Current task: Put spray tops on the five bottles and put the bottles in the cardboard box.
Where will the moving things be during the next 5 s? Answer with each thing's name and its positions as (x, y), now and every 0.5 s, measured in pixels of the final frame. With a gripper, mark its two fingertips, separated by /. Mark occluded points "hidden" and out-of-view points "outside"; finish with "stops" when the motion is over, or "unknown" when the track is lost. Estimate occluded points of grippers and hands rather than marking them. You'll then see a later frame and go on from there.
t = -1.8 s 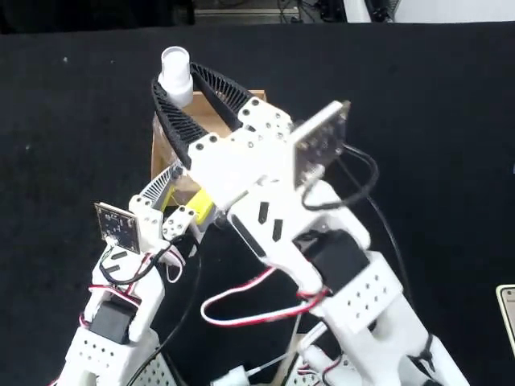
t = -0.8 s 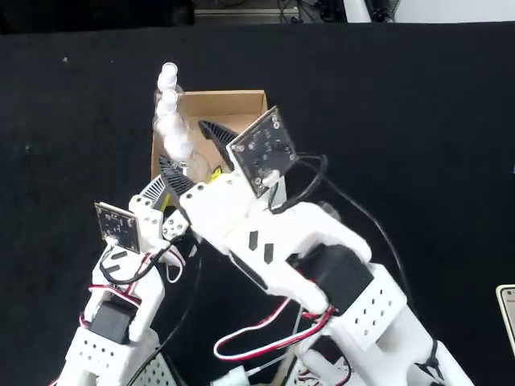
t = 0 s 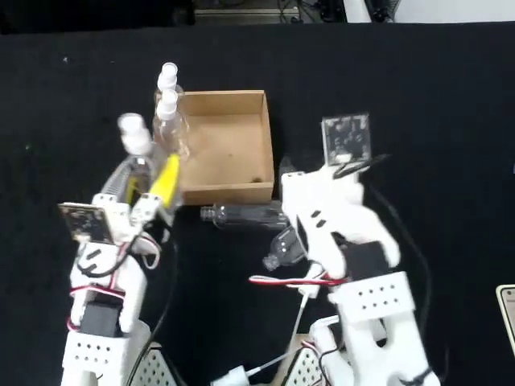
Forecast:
clear plastic bottle: (146, 172) (60, 174) (6, 180) hidden hidden hidden hidden hidden hidden hidden (1, 216)
left gripper: (135, 156)/(175, 155) (51, 159)/(79, 148) (0, 171)/(17, 153) (0, 201)/(6, 179) (0, 222)/(0, 197) (0, 224)/(1, 201) (0, 222)/(1, 199) (0, 219)/(0, 195) (0, 218)/(0, 194) (0, 218)/(0, 194) (0, 217)/(5, 191)
right gripper: (286, 158)/(326, 153) (284, 168)/(319, 164) (283, 176)/(310, 172) (283, 177)/(304, 174) stops

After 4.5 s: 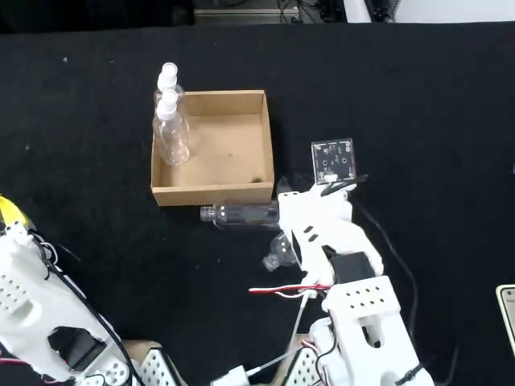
clear plastic bottle: hidden (1, 216) (2, 216) (3, 215) (3, 215) (2, 216) hidden hidden (43, 162) (121, 148) (145, 150)
white spray top: hidden hidden hidden hidden hidden hidden hidden hidden (31, 142) (113, 129) (130, 131)
left gripper: (0, 218)/(0, 194) (0, 217)/(5, 191) (0, 216)/(16, 183) (0, 207)/(20, 178) (0, 203)/(20, 176) (0, 203)/(19, 176) (0, 206)/(3, 187) (0, 177)/(21, 160) (11, 140)/(54, 125) (101, 121)/(144, 119) (122, 129)/(170, 122)

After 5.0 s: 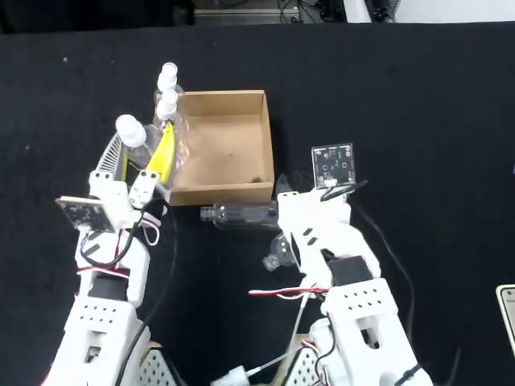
clear plastic bottle: (145, 150) (152, 150) (159, 151) (161, 156) (163, 159) (165, 158) (171, 163) stops
white spray top: (130, 131) (142, 128) (154, 125) (156, 129) (158, 133) (160, 131) (171, 138) stops
left gripper: (122, 129)/(170, 122) (132, 127)/(176, 123) (142, 124)/(182, 123) (146, 129)/(183, 129) (147, 133)/(185, 134) (150, 133)/(187, 133) (153, 133)/(196, 133) (154, 133)/(196, 134) (102, 138)/(153, 134) (51, 143)/(109, 133) (0, 147)/(65, 133)

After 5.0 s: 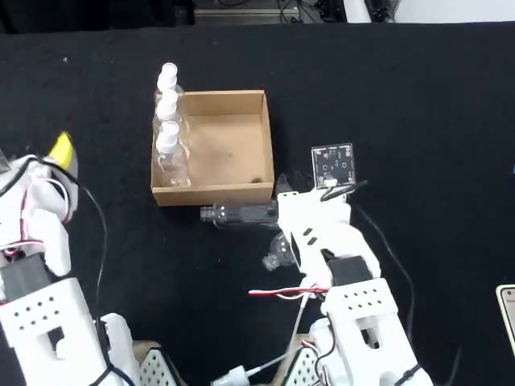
clear plastic bottle: (245, 216) (245, 216) (245, 216) (245, 216) (243, 219) (235, 224) (229, 227) (228, 228) (224, 235) stops
left gripper: (0, 147)/(65, 133) (24, 175)/(84, 164) (33, 187)/(89, 175) (42, 187)/(101, 179) stops
right gripper: (282, 175)/(298, 172) (258, 206)/(275, 195) (245, 219)/(276, 183) (249, 232)/(277, 197) (251, 240)/(272, 205) (239, 243)/(259, 210) (229, 245)/(250, 214) (227, 246)/(248, 217) (218, 251)/(243, 224) (216, 256)/(242, 232) (213, 253)/(240, 231)

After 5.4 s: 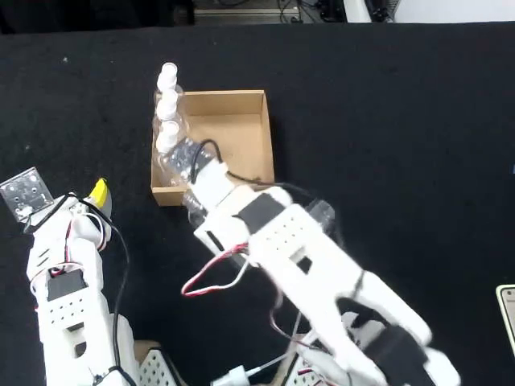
clear plastic bottle: (220, 228) (325, 246) (430, 265) (442, 266) (452, 267) (452, 261) (451, 256) (445, 256) (440, 243) (452, 216) hidden
left gripper: (42, 187)/(102, 179) (42, 187)/(102, 179) (42, 187)/(102, 179) (42, 187)/(102, 179) (42, 187)/(102, 179) (42, 187)/(102, 179) (42, 187)/(102, 179) (42, 187)/(102, 179) (39, 186)/(99, 178) (50, 170)/(113, 169) (153, 168)/(207, 195)
right gripper: (209, 243)/(237, 221) (312, 251)/(342, 238) (415, 259)/(447, 254) (426, 263)/(458, 256) (434, 267)/(466, 257) (436, 265)/(464, 248) (436, 264)/(462, 242) (429, 264)/(456, 243) (423, 245)/(453, 230) (432, 211)/(469, 204) outside

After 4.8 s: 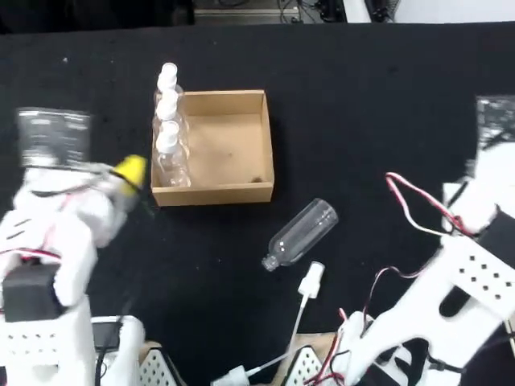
white spray top: (305, 299) (305, 299) (305, 299) (302, 301) (295, 307) (292, 308) (290, 309) (294, 311) (293, 312) (292, 311) (283, 268)
left gripper: (74, 150)/(142, 158) (234, 204)/(270, 240) (299, 251)/(322, 286) (305, 265)/(329, 297) (304, 273)/(324, 301) (305, 278)/(323, 306) (306, 282)/(322, 309) (309, 284)/(323, 304) (307, 288)/(319, 303) (307, 289)/(319, 304) (308, 237)/(320, 250)

